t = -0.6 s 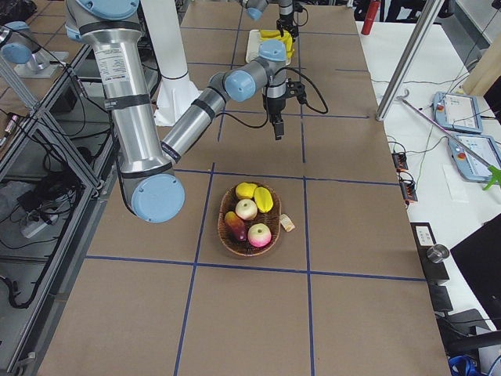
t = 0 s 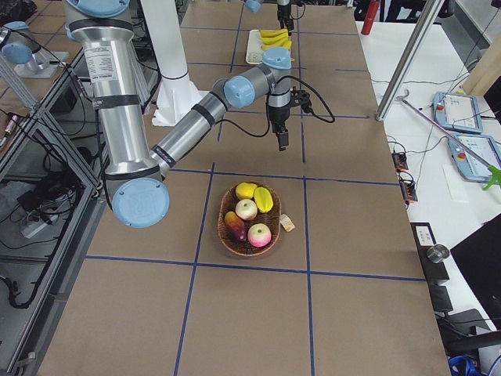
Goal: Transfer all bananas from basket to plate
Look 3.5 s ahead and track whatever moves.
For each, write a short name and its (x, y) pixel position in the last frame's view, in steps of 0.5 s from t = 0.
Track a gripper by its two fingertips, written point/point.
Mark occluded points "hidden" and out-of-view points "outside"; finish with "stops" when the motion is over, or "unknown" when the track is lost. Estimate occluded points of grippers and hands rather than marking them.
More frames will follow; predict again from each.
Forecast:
robot's left gripper: (282, 29)/(289, 35) (286, 15)/(287, 22) outside/(285, 5) outside outside stops
robot's right gripper: (275, 133)/(282, 150) (273, 161)/(283, 180) (259, 207)/(270, 231) (256, 226)/(262, 253) stops

